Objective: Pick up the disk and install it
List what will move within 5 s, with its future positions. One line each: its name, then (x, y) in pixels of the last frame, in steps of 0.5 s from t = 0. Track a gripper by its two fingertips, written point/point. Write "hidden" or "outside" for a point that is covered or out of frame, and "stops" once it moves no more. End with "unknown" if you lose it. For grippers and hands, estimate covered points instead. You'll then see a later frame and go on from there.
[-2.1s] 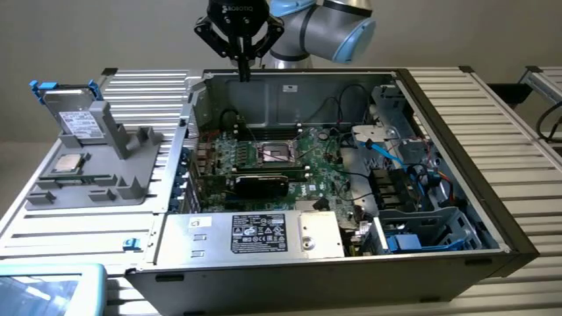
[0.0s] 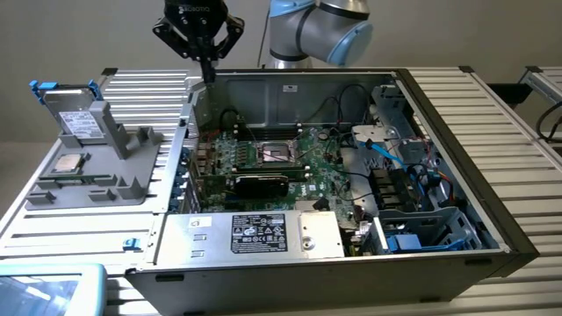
gripper: (214, 82)/(213, 82) (200, 82)/(199, 82) (186, 84)/(186, 84) (172, 85)/(171, 85) (157, 86)/(157, 86) (144, 88)/(144, 88) (130, 88)/(129, 88) (115, 89)/(115, 89) (110, 85)/(110, 85) (98, 85)/(97, 85) (84, 85)/(83, 85)

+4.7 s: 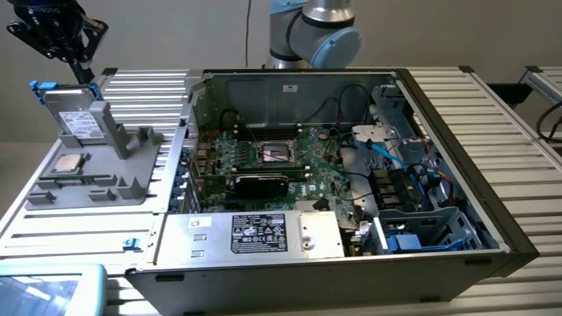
gripper: (92, 85)/(92, 85) (78, 86)/(78, 86) (64, 86)/(63, 86) (50, 87)/(50, 87) (39, 86)/(38, 86) (39, 82)/(39, 82) (43, 77)/(42, 77) (45, 73)/(44, 73) (42, 72)/(42, 72) stops

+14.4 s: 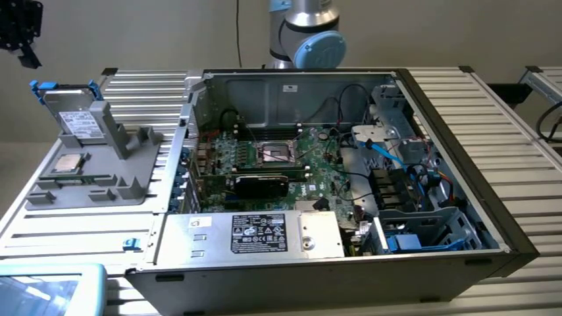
gripper: (37, 72)/(37, 72) (37, 72)/(37, 73) (38, 73)/(37, 73) (38, 72)/(38, 73) (39, 72)/(39, 72) (39, 71)/(39, 71) (39, 71)/(39, 71) (41, 70)/(38, 73) (44, 66)/(34, 76) (46, 66)/(33, 79) (49, 70)/(36, 83)

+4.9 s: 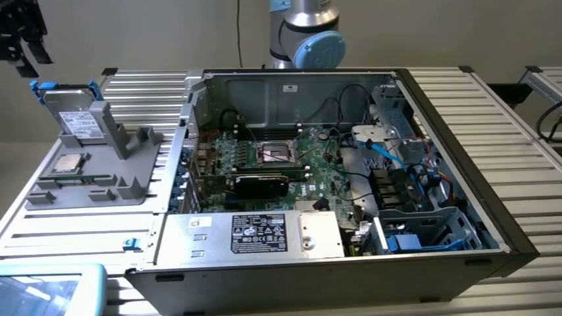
gripper: (48, 69)/(36, 82) (51, 73)/(39, 86) (54, 77)/(42, 90) (58, 80)/(46, 93) (59, 84)/(49, 97) (61, 88)/(51, 101) (64, 91)/(54, 104) (66, 95)/(56, 108) (68, 99)/(59, 112) stops

